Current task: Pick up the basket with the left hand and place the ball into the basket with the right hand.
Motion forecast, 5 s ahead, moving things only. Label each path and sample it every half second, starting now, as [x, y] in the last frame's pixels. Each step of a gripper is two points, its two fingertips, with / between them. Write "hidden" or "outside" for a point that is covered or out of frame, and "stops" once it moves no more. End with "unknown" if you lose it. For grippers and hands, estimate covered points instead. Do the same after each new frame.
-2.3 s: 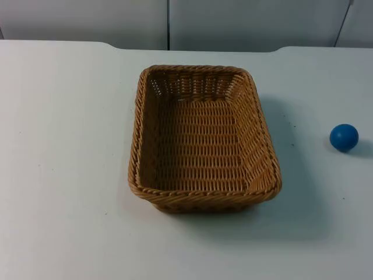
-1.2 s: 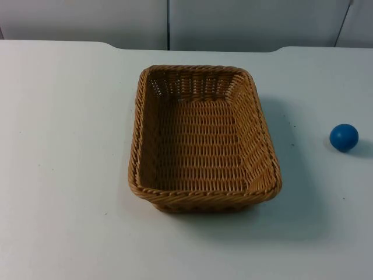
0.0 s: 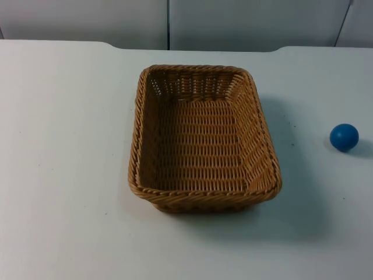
brown wicker basket: [203, 139] [203, 139] [203, 139] [203, 139] [203, 139] [202, 138] [205, 105] [212, 58] [216, 21] [212, 18] [211, 20]
robot's left gripper: outside outside [93, 84]/[139, 82] [127, 118]/[170, 114] [132, 144]/[169, 140] [145, 147]/[153, 146] [151, 98]/[159, 97] [150, 55]/[159, 53] [152, 22]/[160, 18] stops

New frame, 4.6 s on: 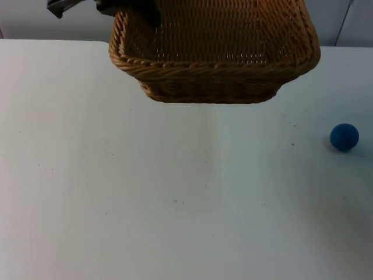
brown wicker basket: [211, 17] [211, 20] [210, 19] [208, 20] [207, 23] [206, 26] stops
robot's left gripper: [151, 22]/[159, 18] [152, 25]/[159, 21] [150, 24]/[158, 20] [148, 24]/[156, 20] [147, 32]/[155, 28] [147, 31]/[155, 27] stops
robot's right gripper: outside outside [332, 112]/outside [338, 129]/outside [332, 123]/outside [327, 127]/outside [328, 129]/outside [324, 139]/[371, 142] [335, 142]/[358, 144] [335, 141]/[359, 142] [356, 53]/outside

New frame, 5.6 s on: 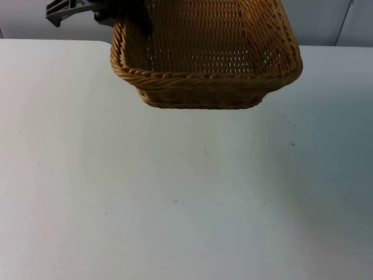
blue ball: hidden hidden hidden hidden [222, 0] [223, 0] [214, 31] [221, 64] [222, 73] [214, 75] [212, 78]

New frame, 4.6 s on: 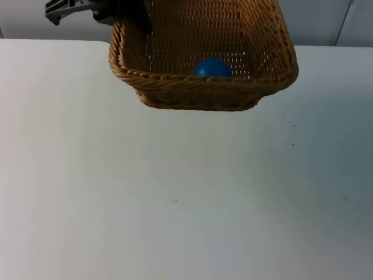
brown wicker basket: [201, 27] [200, 30] [199, 31] [199, 32] [200, 54] [203, 90] [202, 96] [199, 111] [196, 130] [197, 132] [198, 138]
blue ball: [213, 76] [211, 79] [210, 80] [210, 81] [214, 105] [220, 144] [230, 159] [217, 171] [214, 184] stops
robot's left gripper: [143, 28]/[151, 24] [143, 28]/[150, 25] [142, 29]/[150, 26] [142, 31]/[150, 28] [142, 46]/[150, 43] [151, 92]/[158, 90] [150, 88]/[157, 86] [148, 111]/[155, 110] [147, 129]/[153, 127] [146, 127]/[153, 126] [131, 129]/[164, 122]

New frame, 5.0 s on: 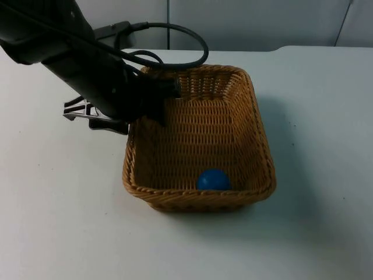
robot's left gripper: [131, 129]/[164, 122] [122, 129]/[173, 120] [121, 89]/[176, 79] outside outside stops

